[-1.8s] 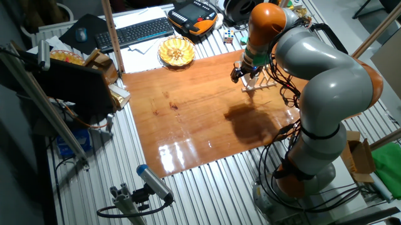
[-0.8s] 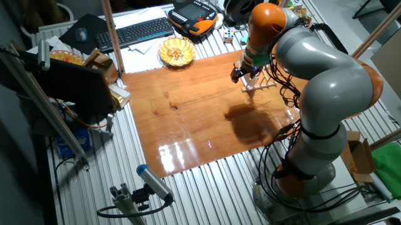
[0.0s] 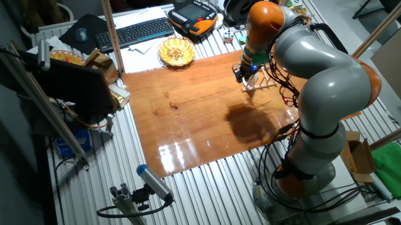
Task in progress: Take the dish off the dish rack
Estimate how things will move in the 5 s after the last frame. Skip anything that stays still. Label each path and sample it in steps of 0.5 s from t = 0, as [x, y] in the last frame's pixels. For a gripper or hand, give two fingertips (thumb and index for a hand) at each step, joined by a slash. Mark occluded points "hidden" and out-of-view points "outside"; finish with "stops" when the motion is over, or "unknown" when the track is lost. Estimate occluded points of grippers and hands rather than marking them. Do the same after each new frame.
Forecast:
gripper: [238, 81]/[244, 80] [242, 80]/[242, 80] [244, 78]/[244, 78] [247, 75]/[247, 75] [248, 75]/[248, 75] [249, 74]/[249, 74] [249, 73]/[249, 73] [250, 73]/[250, 73] [250, 74]/[251, 73] stops

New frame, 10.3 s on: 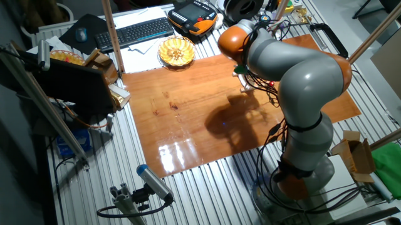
human hand: outside outside outside outside outside outside outside [138, 8]/[132, 10] [146, 6]/[140, 9] outside outside

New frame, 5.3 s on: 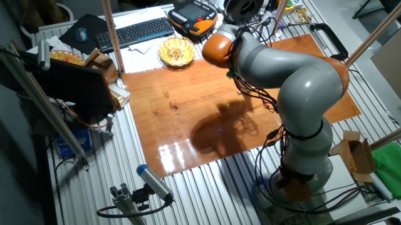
white dish: hidden hidden hidden hidden [244, 75] [240, 72] [230, 72] [221, 74] [213, 79] [208, 84] [207, 85]
gripper: [252, 72]/[252, 72] [252, 72]/[252, 72] [253, 71]/[253, 71] [254, 69]/[255, 69] [255, 69]/[255, 69] [251, 69]/[252, 69] [244, 70]/[244, 70] [234, 75]/[234, 74] [227, 80]/[227, 80] [223, 84]/[223, 84] [221, 86]/[221, 86]

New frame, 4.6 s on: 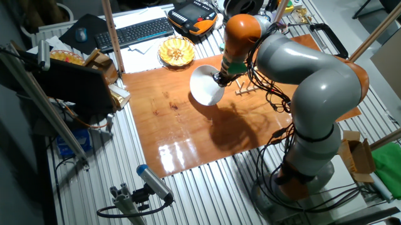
white dish: [207, 85] [207, 85] [207, 85] [205, 86] [198, 89] [190, 91] [190, 92] stops
gripper: [222, 85]/[222, 85] [221, 86]/[221, 86] [221, 86]/[222, 86] [219, 87]/[219, 87] [209, 91]/[210, 91] [205, 93]/[205, 93] stops

